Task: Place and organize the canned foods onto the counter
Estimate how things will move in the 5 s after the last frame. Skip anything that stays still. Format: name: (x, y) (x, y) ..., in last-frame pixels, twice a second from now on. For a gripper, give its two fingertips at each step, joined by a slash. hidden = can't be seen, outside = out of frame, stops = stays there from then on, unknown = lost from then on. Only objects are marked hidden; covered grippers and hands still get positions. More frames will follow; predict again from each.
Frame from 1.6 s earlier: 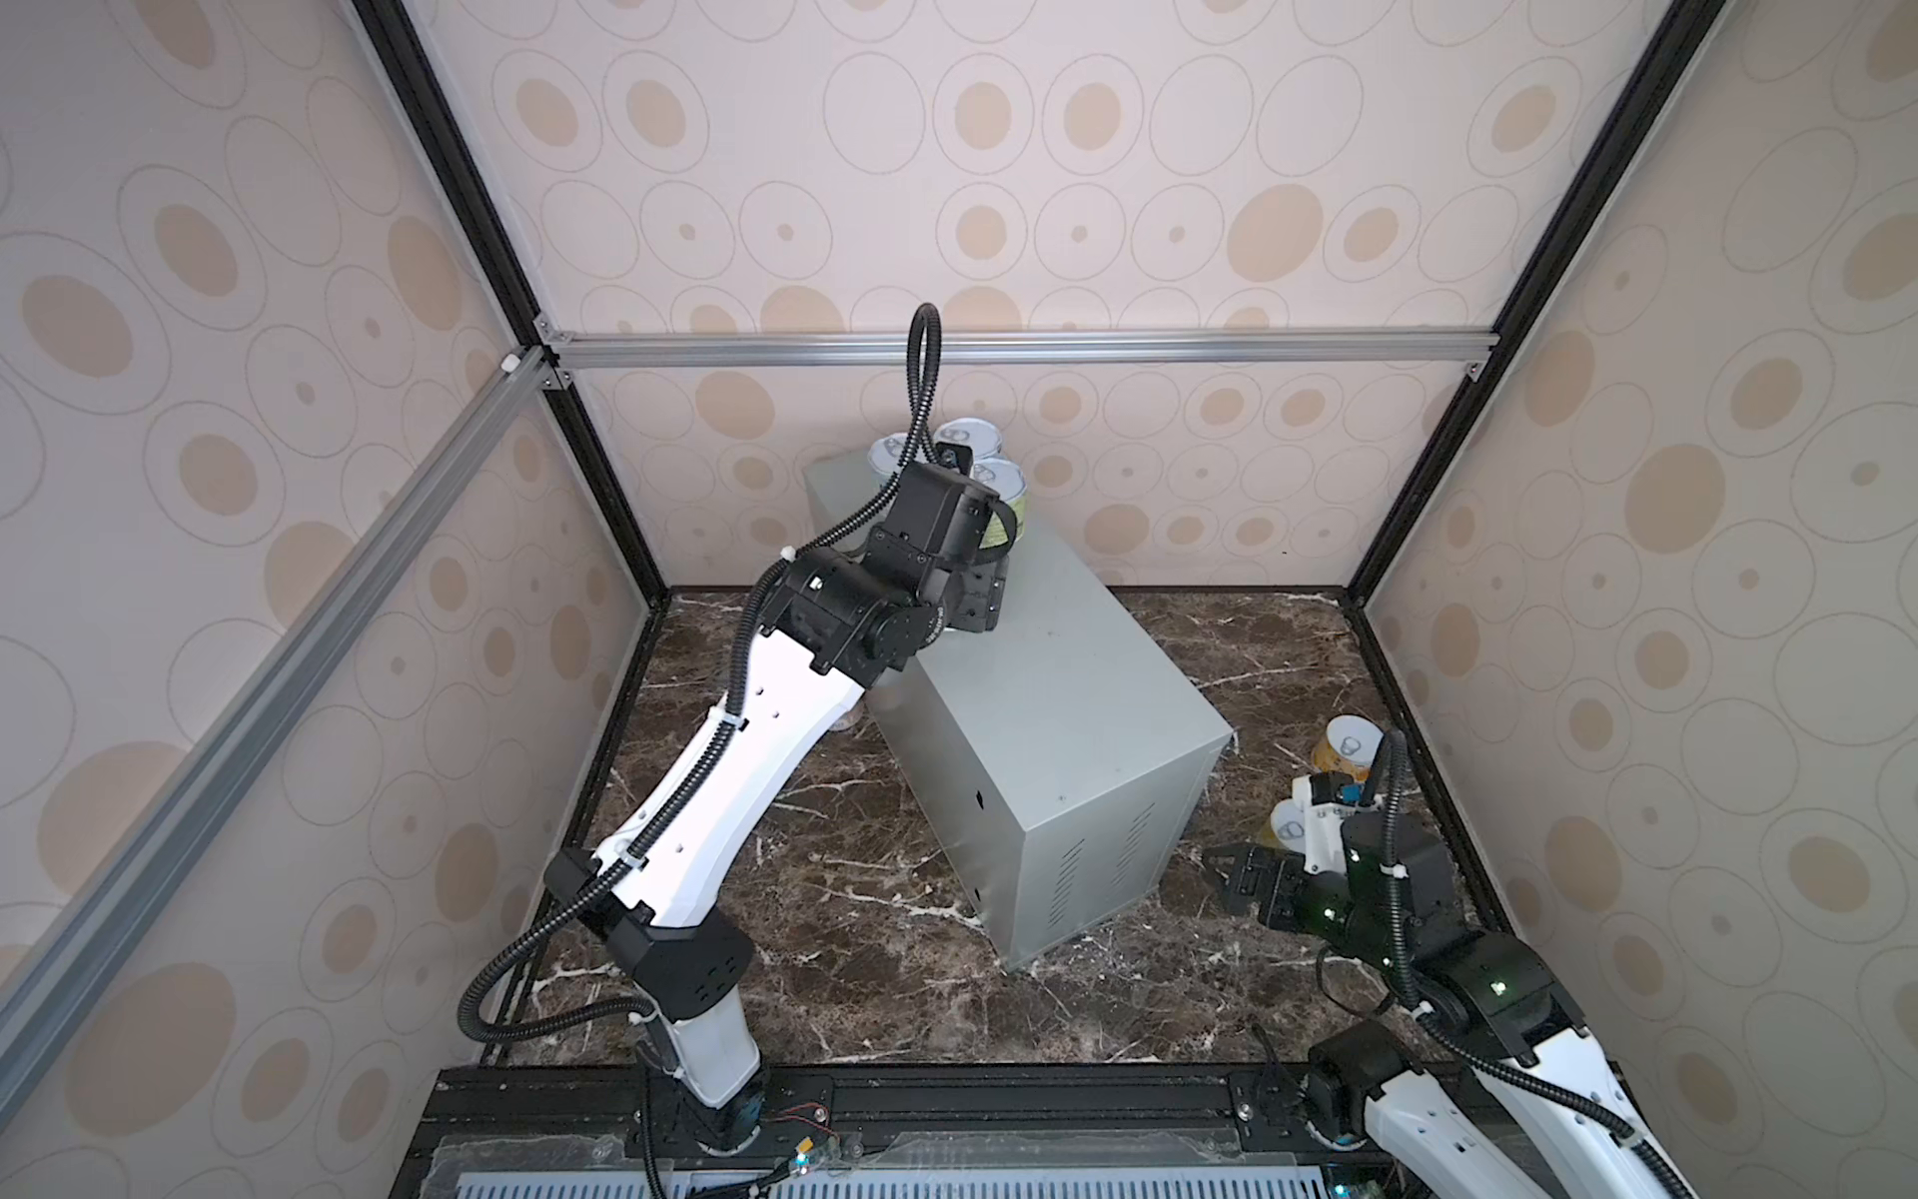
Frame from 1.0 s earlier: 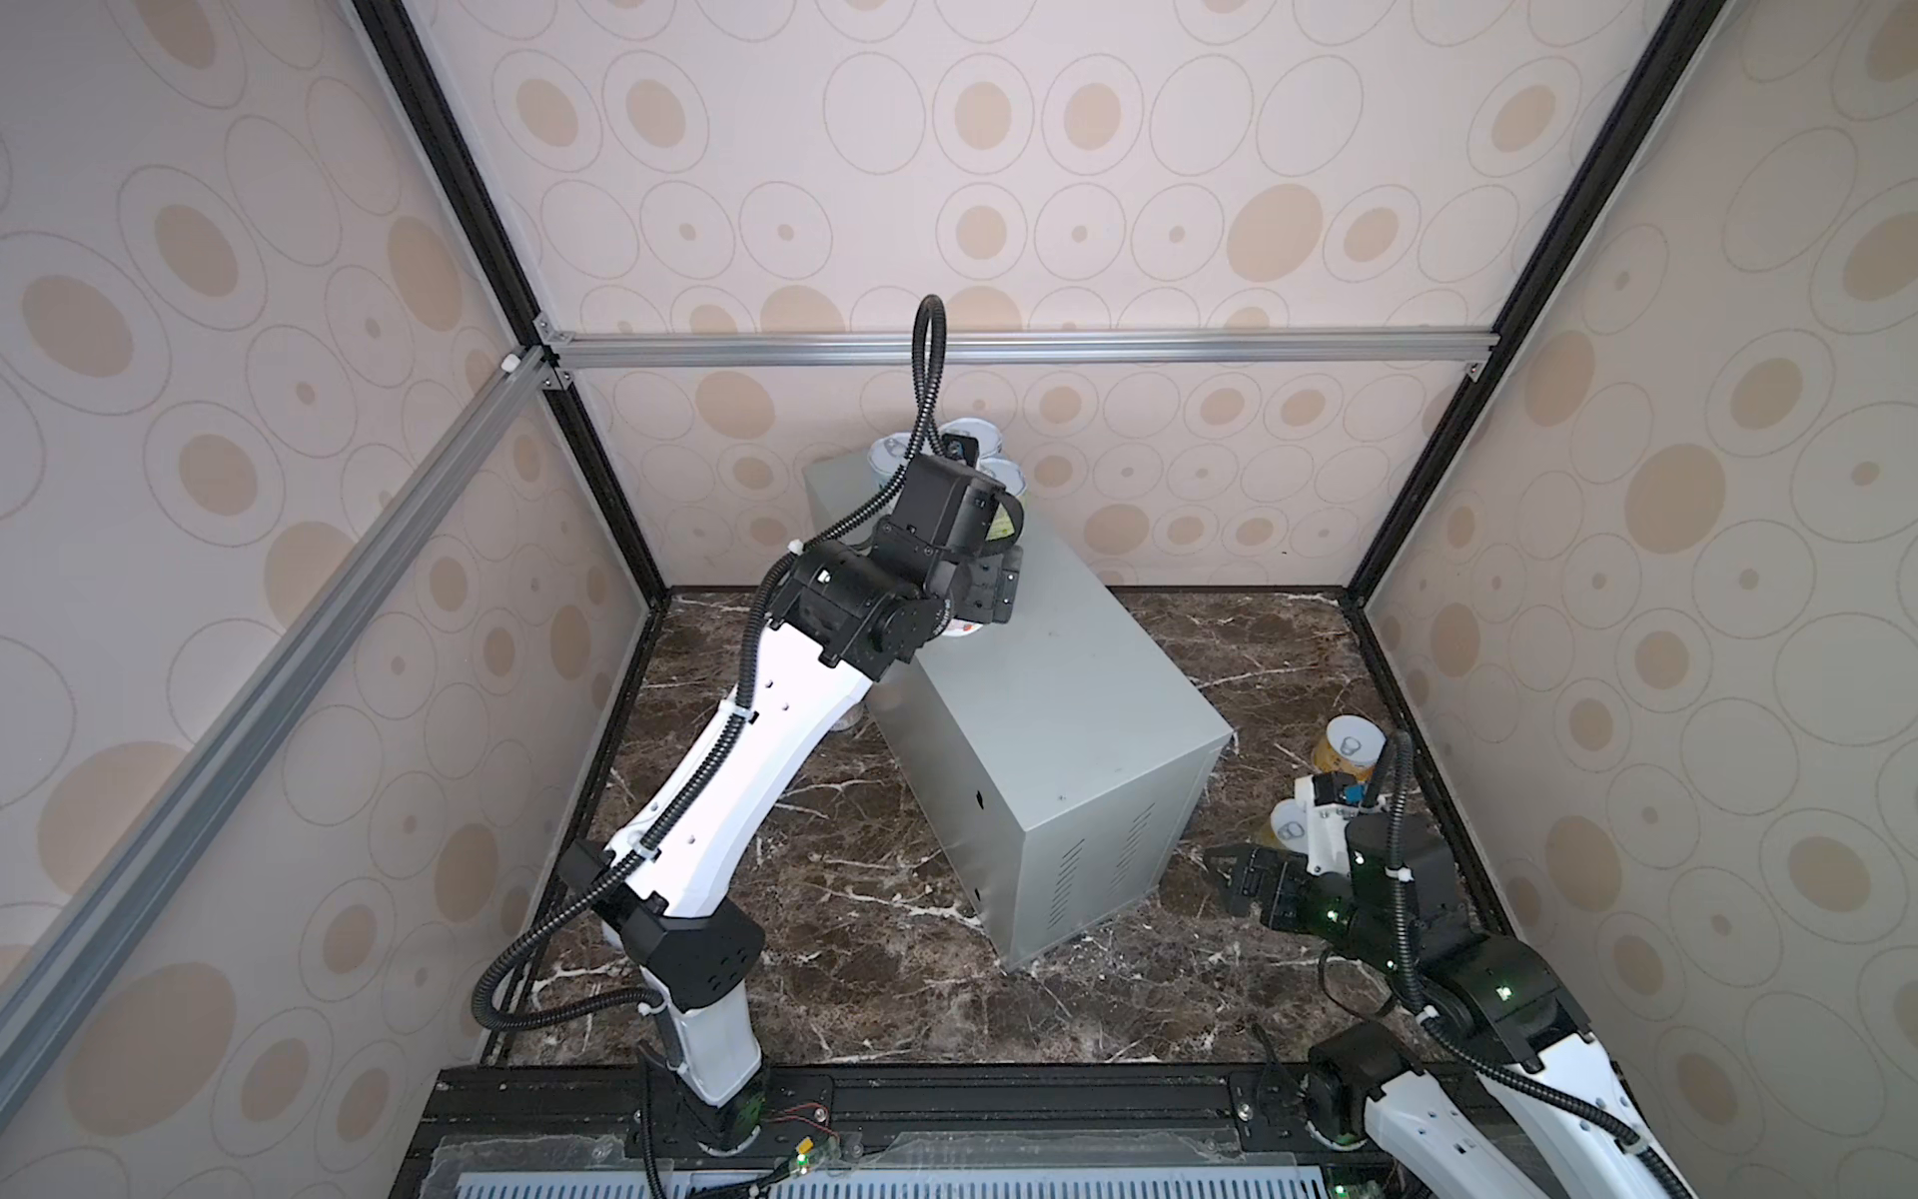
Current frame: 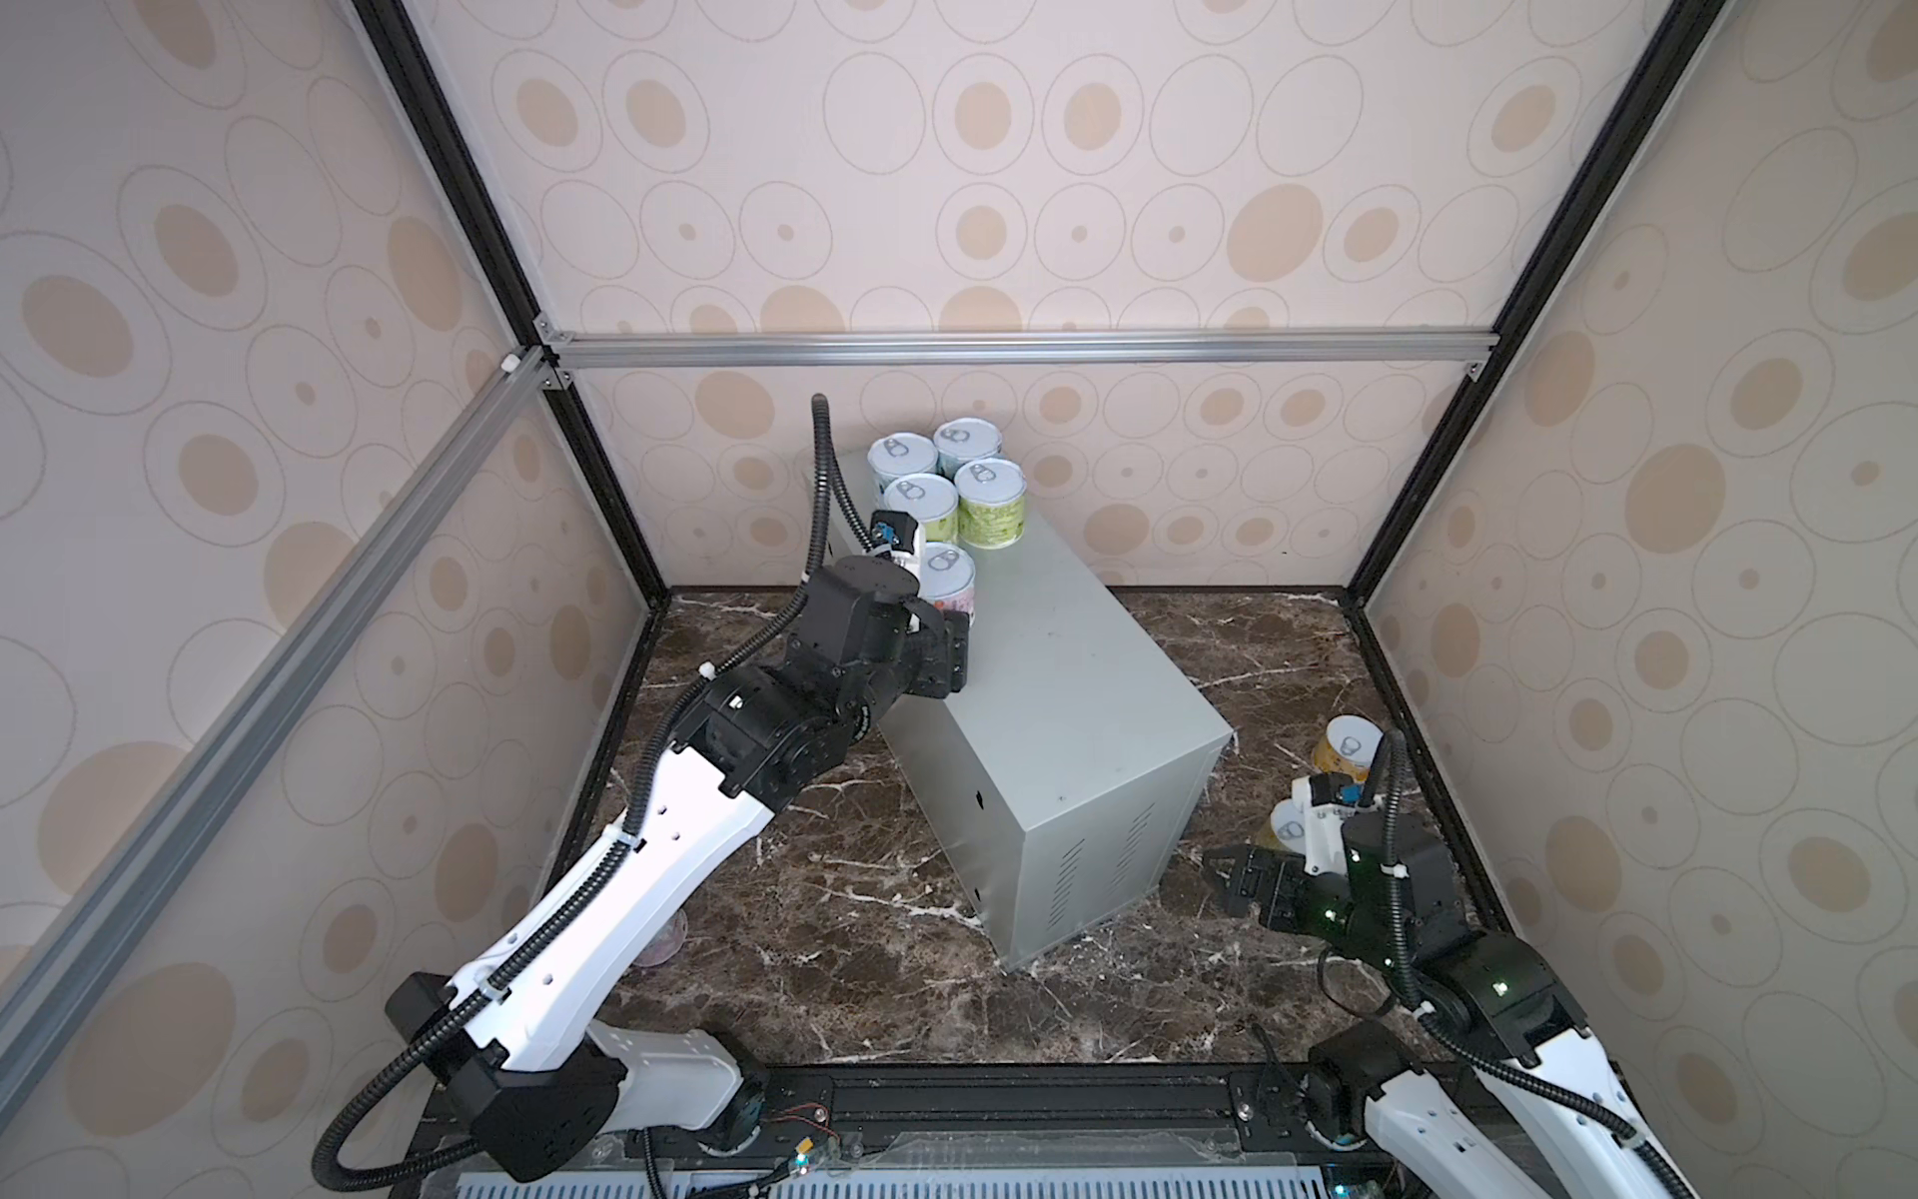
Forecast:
robot's left gripper: (897, 612)/(967, 623) (899, 601)/(962, 608) (914, 598)/(974, 604) (899, 595)/(969, 601) (842, 588)/(941, 592) (782, 705)/(878, 701) (787, 808)/(874, 802) (798, 825)/(882, 818) stops
robot's right gripper: (1206, 857)/(1276, 870) (1207, 857)/(1277, 869) (1206, 856)/(1276, 869) (1209, 855)/(1280, 869) (1229, 847)/(1307, 872) (1268, 814)/(1358, 844) (1273, 837)/(1360, 870) (1274, 834)/(1354, 874) (1260, 825)/(1333, 865) (1257, 822)/(1326, 862) (1260, 821)/(1312, 852)

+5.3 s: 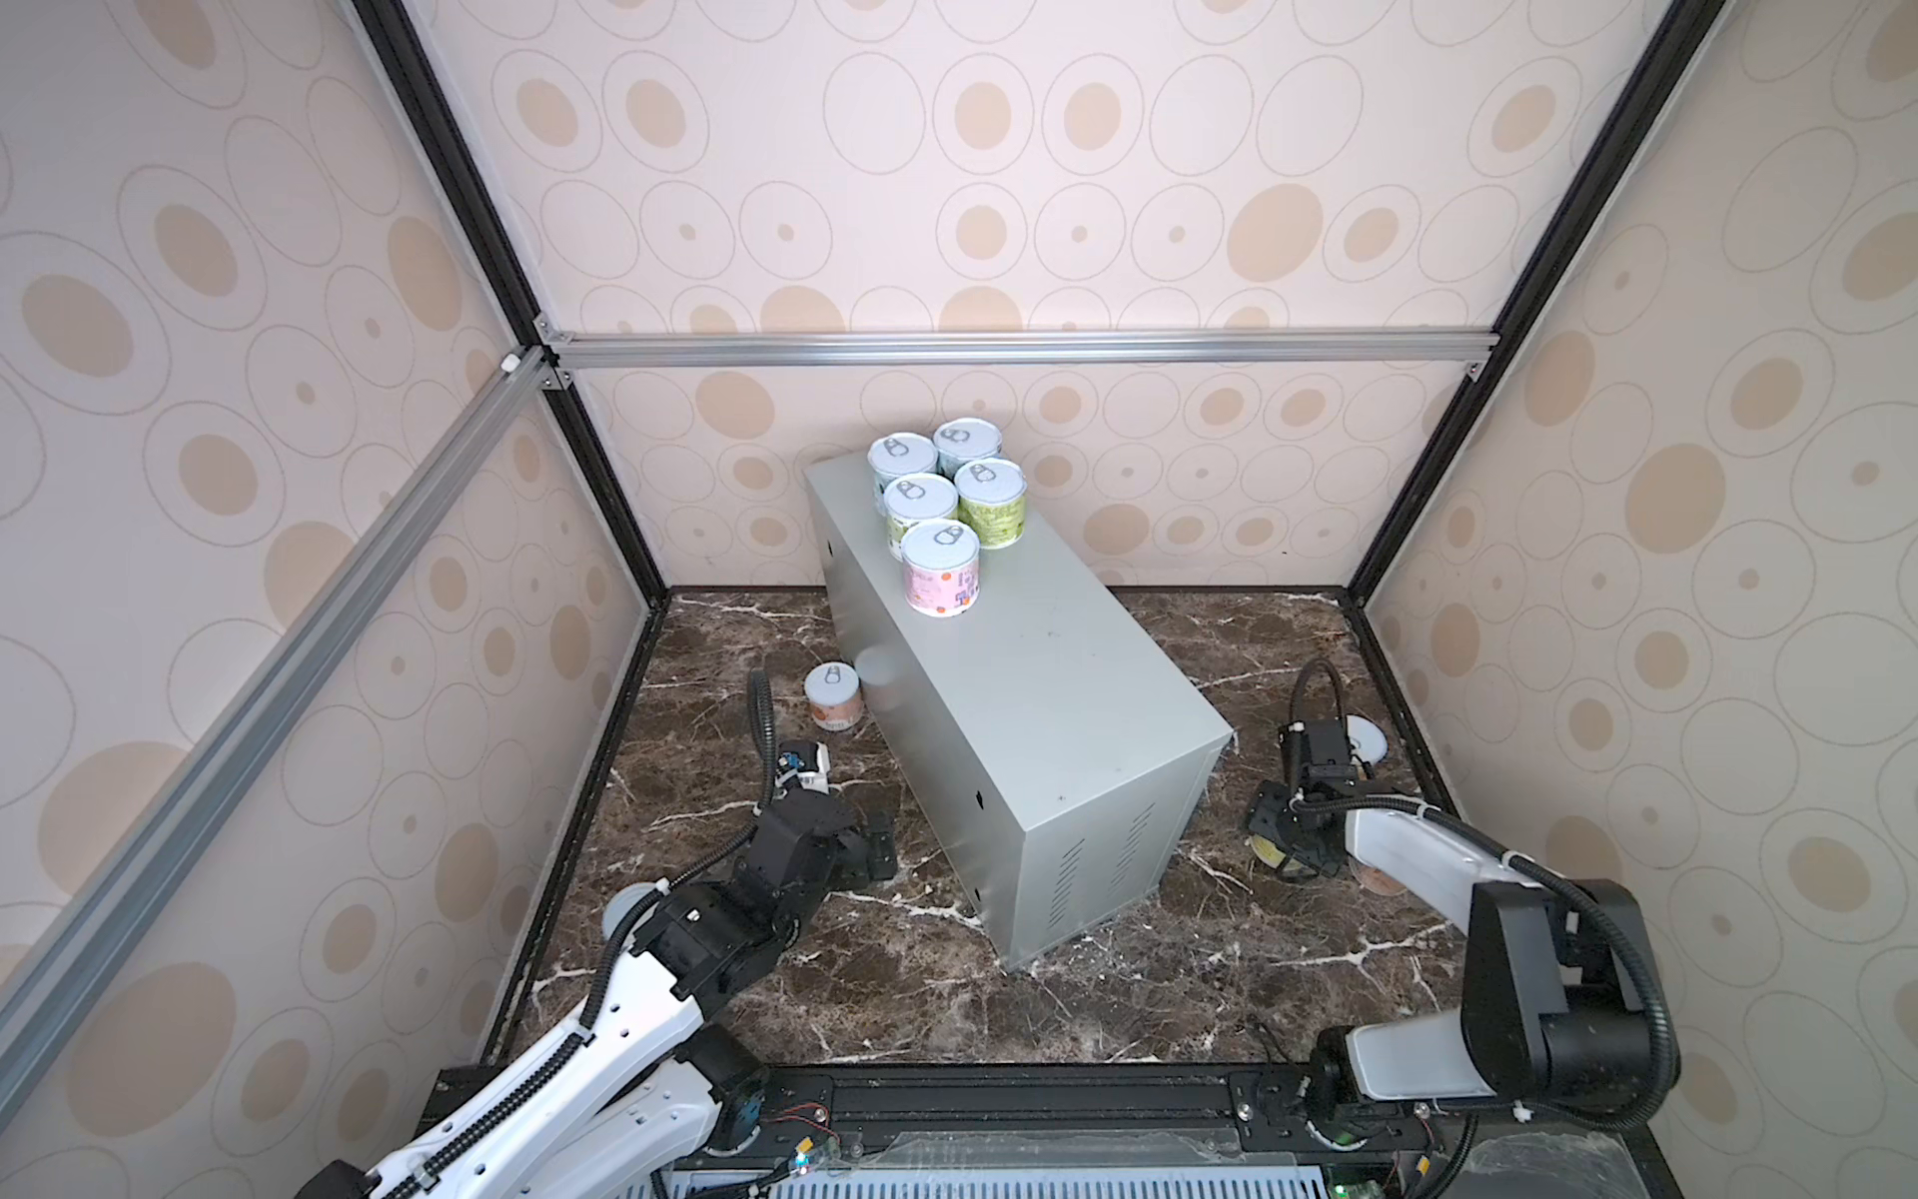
yellow can: (1283, 833) (1292, 815) (1299, 775) (1315, 722) (1326, 658) (1234, 625) (1160, 637) (1127, 644) (1101, 646) stops
robot's right gripper: (1257, 819)/(1311, 848) (1259, 810)/(1316, 836) (1268, 754)/(1325, 779) (1283, 703)/(1339, 725) (1296, 638)/(1354, 654) (1193, 627)/(1254, 623) (1119, 653)/(1183, 636) (1070, 673)/(1134, 647) (1037, 675)/(1117, 639) (1069, 657)/(1151, 619) (1146, 707)/(1200, 679)

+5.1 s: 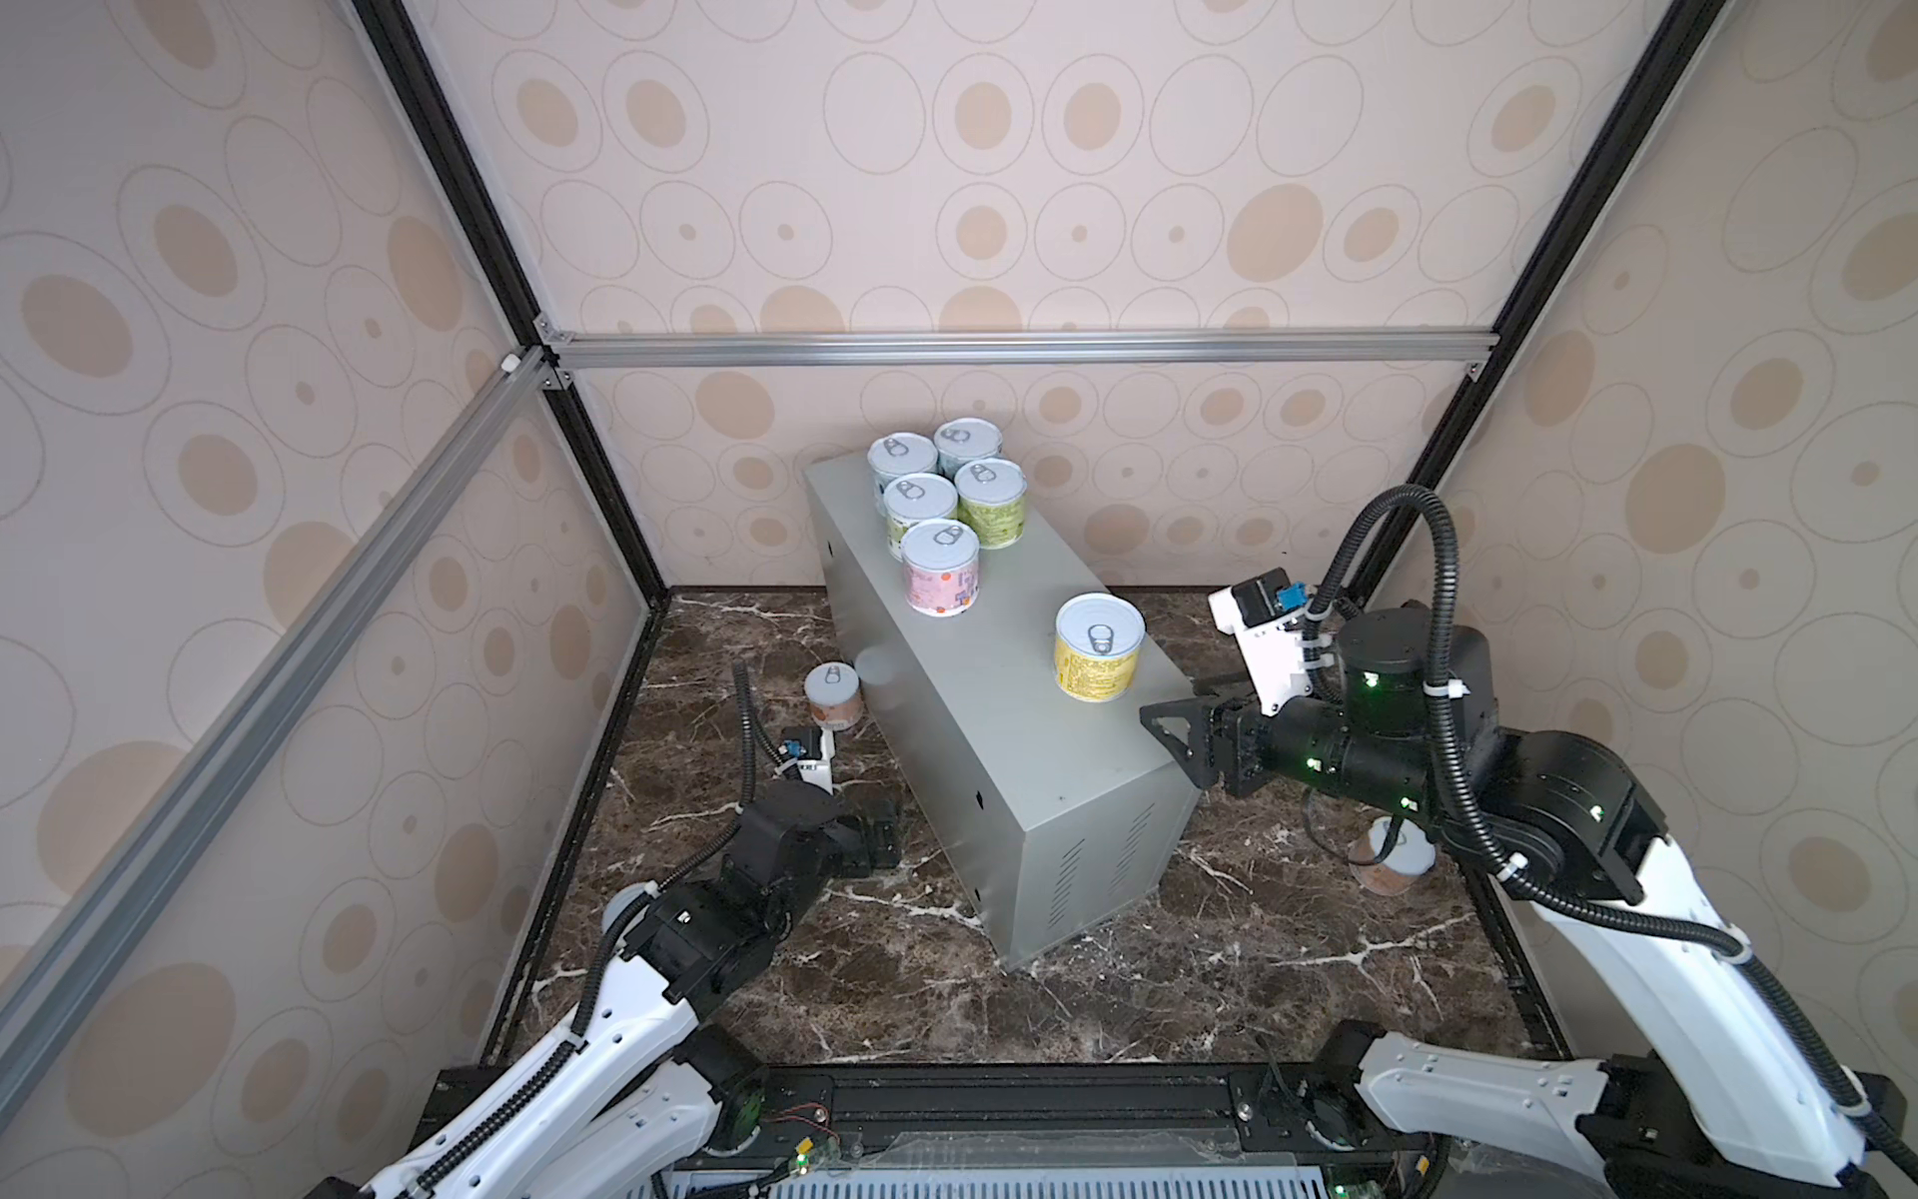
yellow can: (1097, 647) (1095, 643) (1077, 617) (1051, 580) (1027, 556) stops
robot's left gripper: (815, 798)/(897, 798) (809, 792)/(891, 789) (814, 787)/(896, 784) (811, 781)/(895, 780) (812, 785)/(895, 786) (810, 785)/(893, 785) (788, 784)/(874, 780) (752, 771)/(843, 759) (715, 809)/(807, 780) (640, 894)/(719, 836) (601, 973)/(663, 899)
robot's right gripper: (1144, 714)/(1195, 688) (1101, 685)/(1151, 670) (1064, 651)/(1118, 639) (1032, 612)/(1086, 601) (1009, 588)/(1061, 579) (999, 582)/(1050, 573) (1002, 583)/(1062, 572) (1091, 623)/(1160, 607) (1233, 696)/(1307, 715) (1185, 794)/(1253, 816) (1182, 810)/(1251, 829)

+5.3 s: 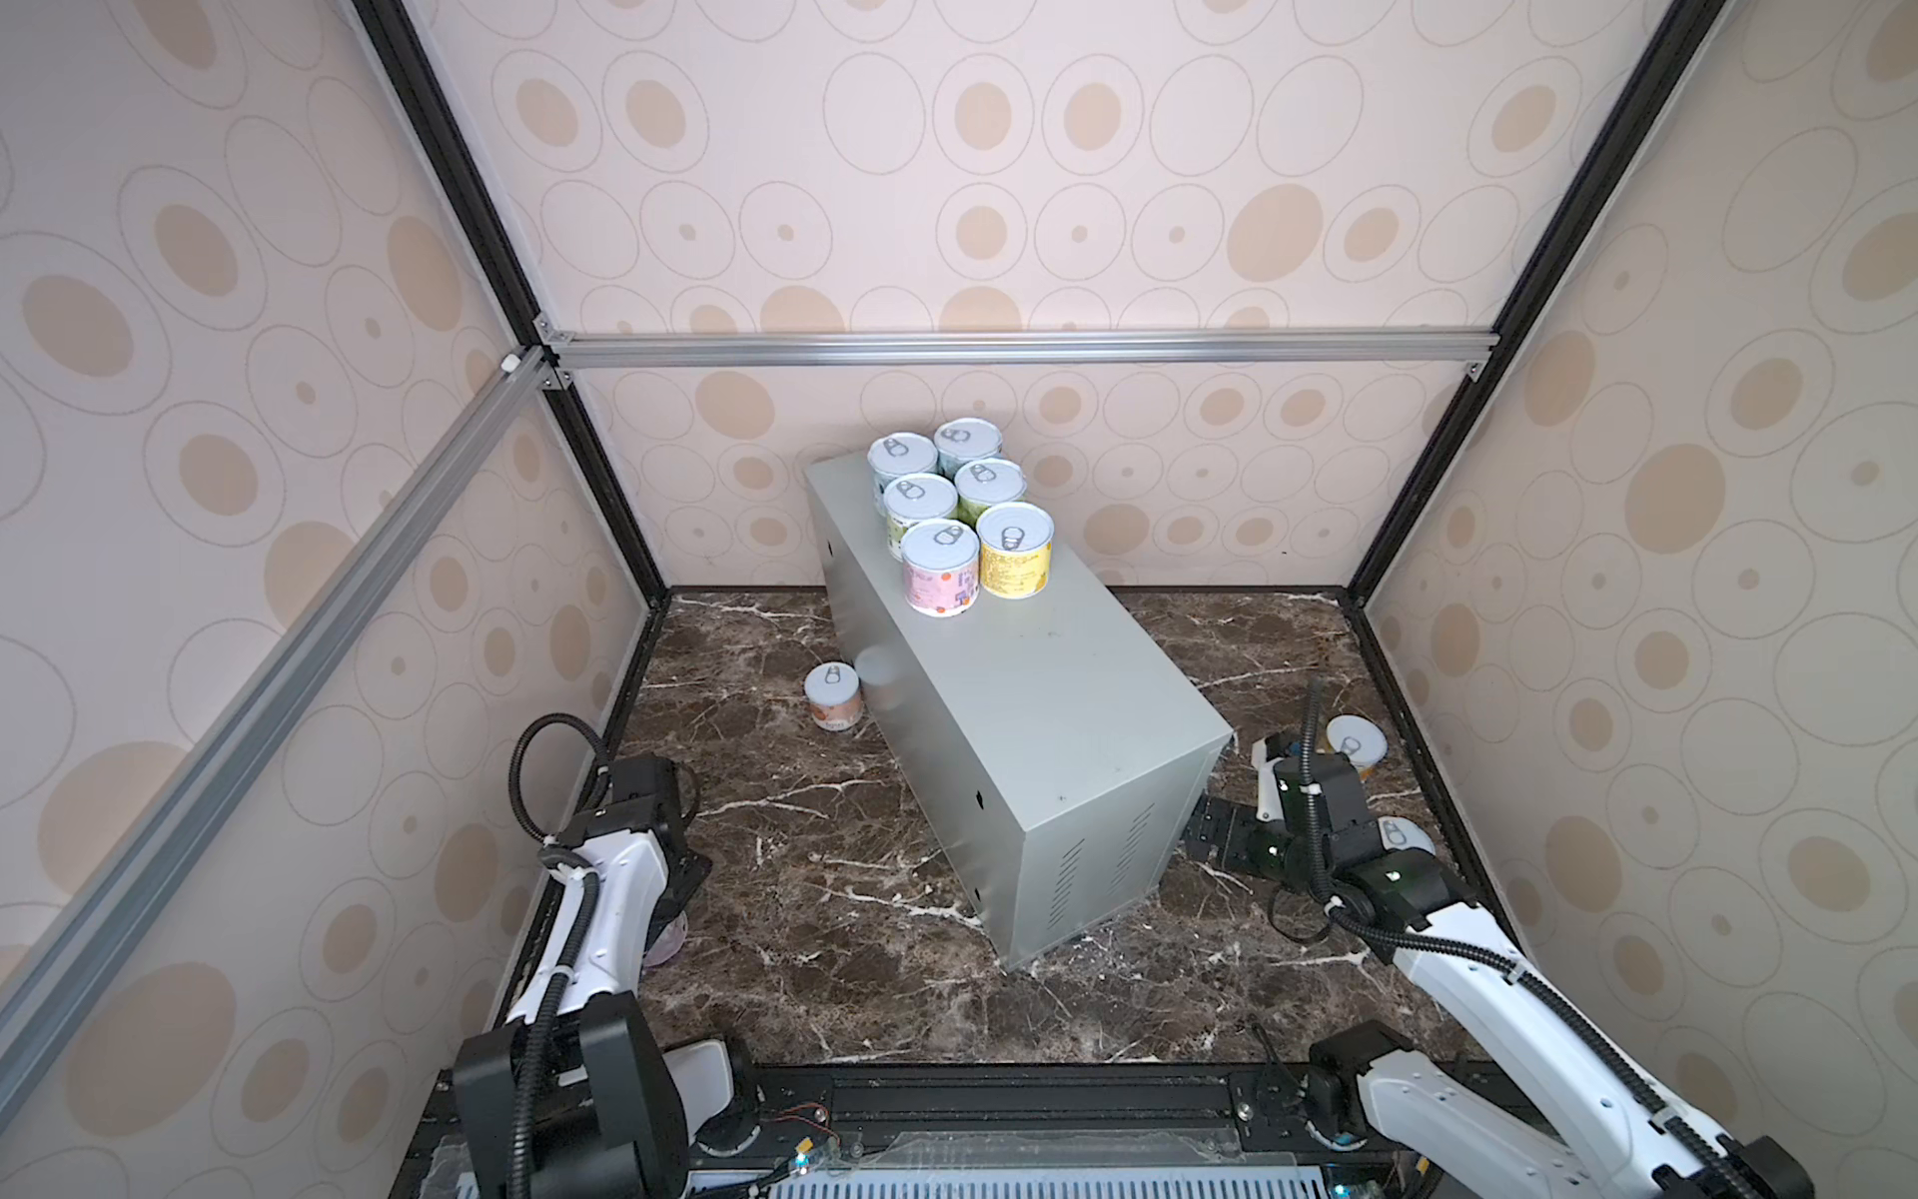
pink and white can: (647, 926) (647, 926) (647, 922) (647, 914) hidden (703, 764) (746, 652) (836, 639) (891, 646) (942, 654) (981, 658)
robot's left gripper: (615, 968)/(670, 893) (622, 962)/(672, 888) (641, 969)/(684, 897) (637, 952)/(672, 895) (646, 880)/(689, 828) (682, 752)/(735, 716) (723, 660)/(790, 642) (804, 640)/(875, 639) (868, 666)/(942, 684) (928, 657)/(1001, 686) (940, 649)/(1013, 677)
robot's right gripper: (1181, 817)/(1252, 834) (1179, 823)/(1250, 839) (1179, 824)/(1250, 839) (1178, 828)/(1249, 841) (1190, 823)/(1262, 837) (1189, 833)/(1261, 846) (1193, 834)/(1266, 848) (1193, 837)/(1265, 850) stops

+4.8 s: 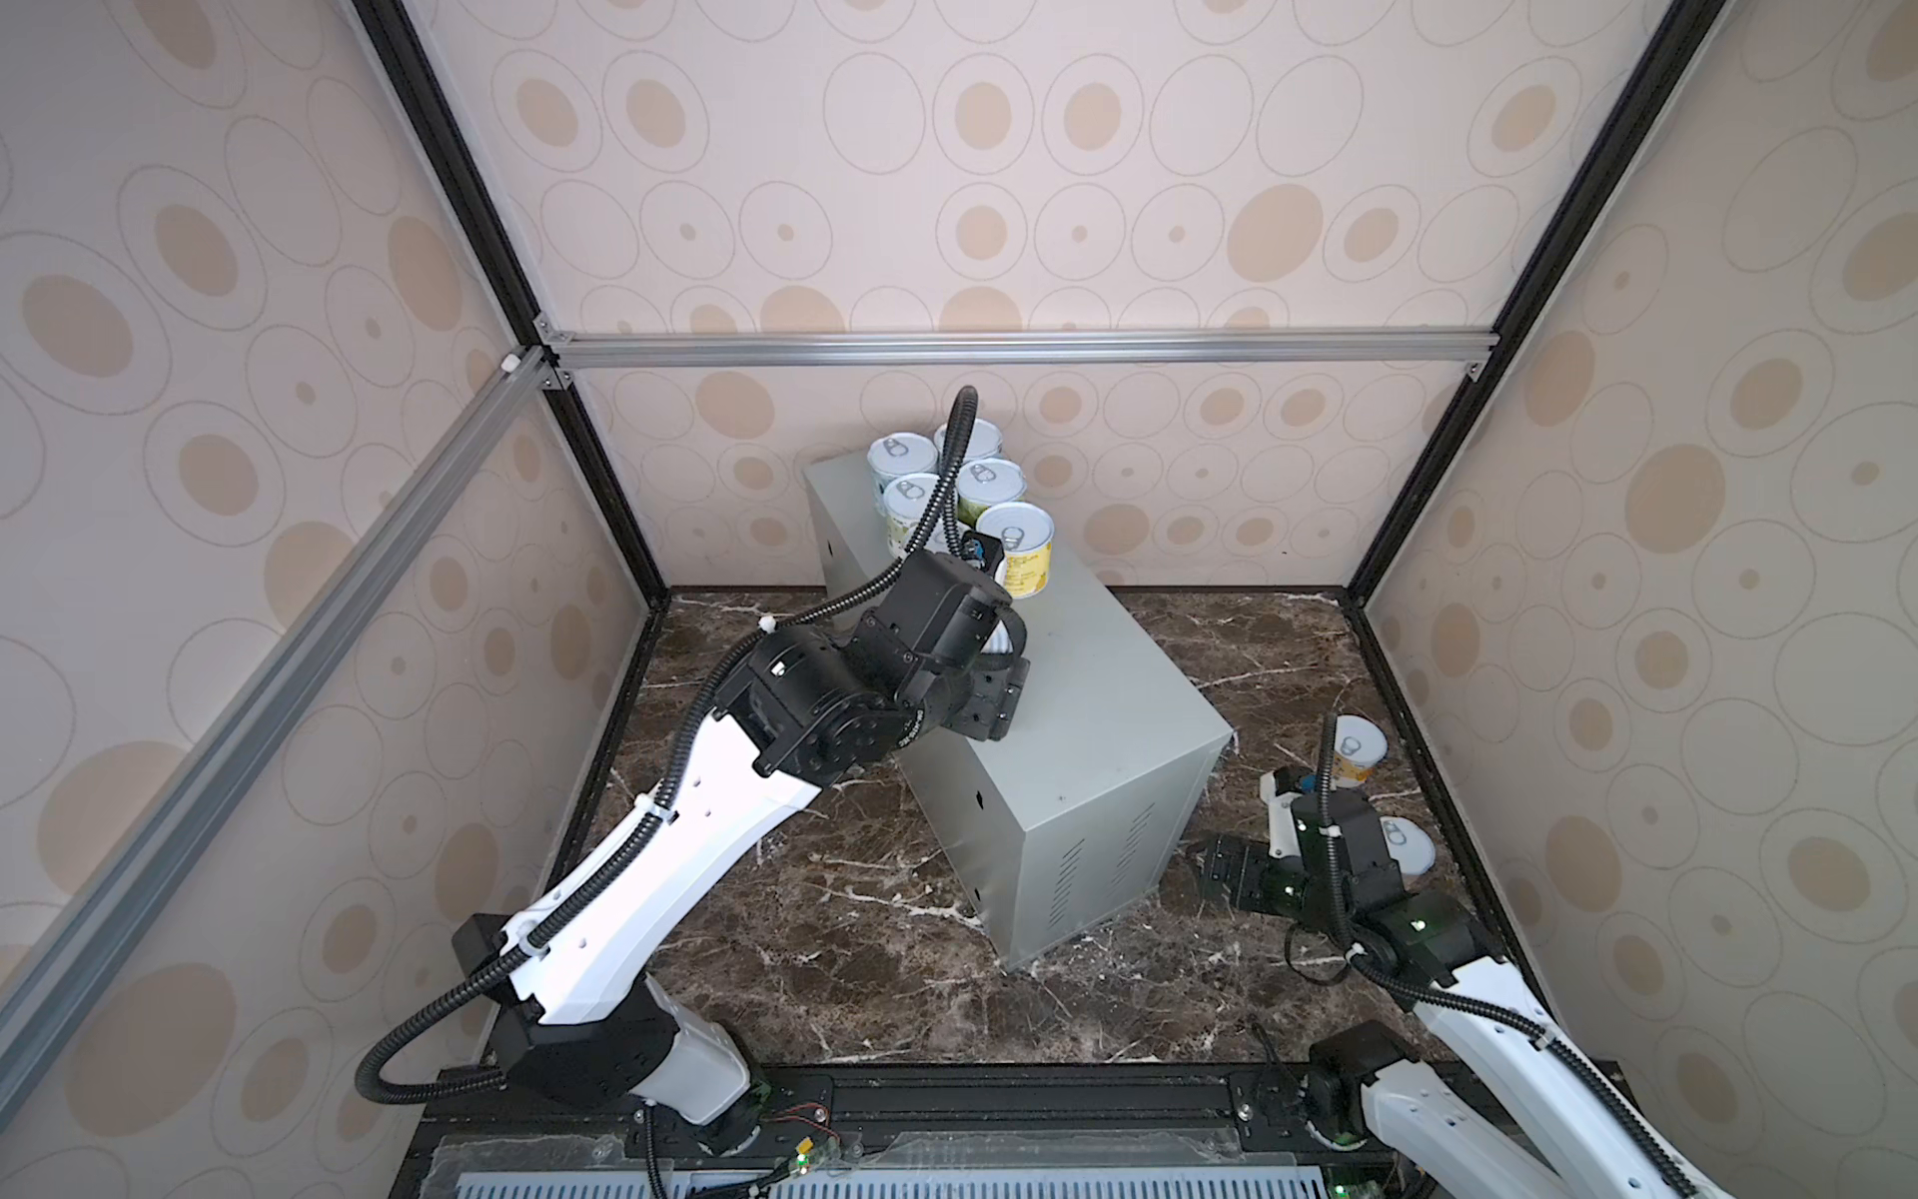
pink and white can: (977, 659) (989, 656) (977, 641) (972, 633) (966, 625) stops
robot's left gripper: (940, 651)/(1013, 679) (929, 634)/(1025, 670) (916, 646)/(1004, 675) (916, 663)/(993, 683) (911, 655)/(988, 669) (915, 646)/(991, 659) (910, 642)/(1003, 661) (834, 669)/(934, 683) (787, 783)/(880, 784) (803, 846)/(889, 843) (821, 872)/(900, 862)
robot's right gripper: (1190, 852)/(1262, 866) (1192, 852)/(1262, 865) (1206, 838)/(1278, 852) (1206, 837)/(1280, 850) (1208, 837)/(1281, 850) (1208, 837)/(1281, 851) (1213, 836)/(1287, 851) (1241, 805)/(1324, 823) (1246, 804)/(1335, 823) (1285, 779)/(1369, 816) (1315, 772)/(1392, 818)

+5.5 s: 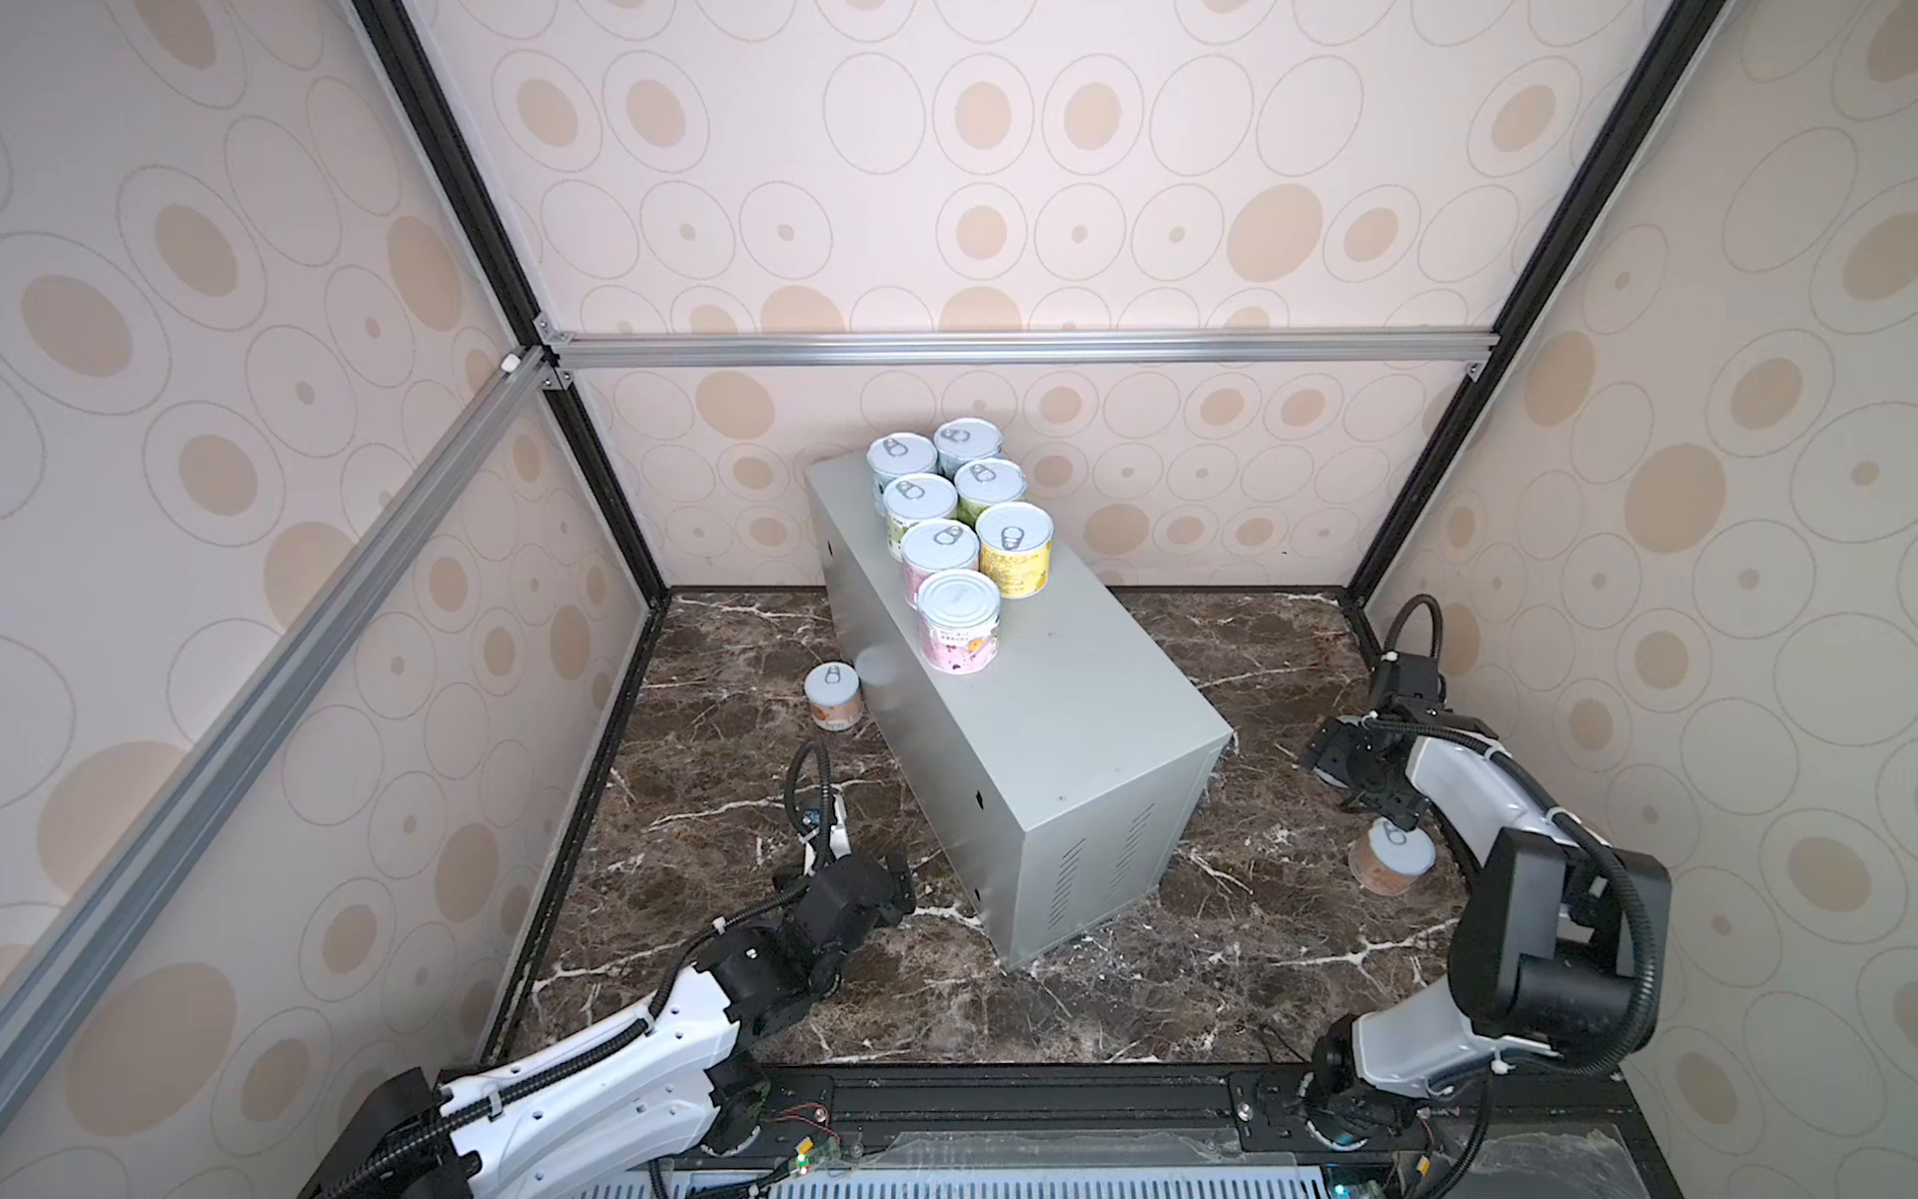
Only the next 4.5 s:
orange can: hidden hidden hidden (1346, 752) (1336, 752) (1304, 749) (1279, 739) (1285, 727) (1290, 716) (1298, 695)
robot's left gripper: (822, 859)/(901, 848) (814, 861)/(892, 850) (809, 863)/(888, 850) (810, 861)/(888, 849) (814, 865)/(891, 853) (819, 864)/(895, 850) (822, 859)/(898, 845) (828, 844)/(906, 831) (837, 818)/(916, 808) (836, 804)/(919, 797)
robot's right gripper: (1318, 761)/(1388, 806) (1325, 726)/(1390, 771) (1315, 732)/(1376, 771) (1315, 746)/(1367, 777) (1310, 752)/(1362, 779) (1265, 744)/(1322, 764) (1249, 735)/(1310, 752) (1232, 734)/(1295, 747) (1250, 715)/(1319, 724) (1273, 712)/(1344, 718)

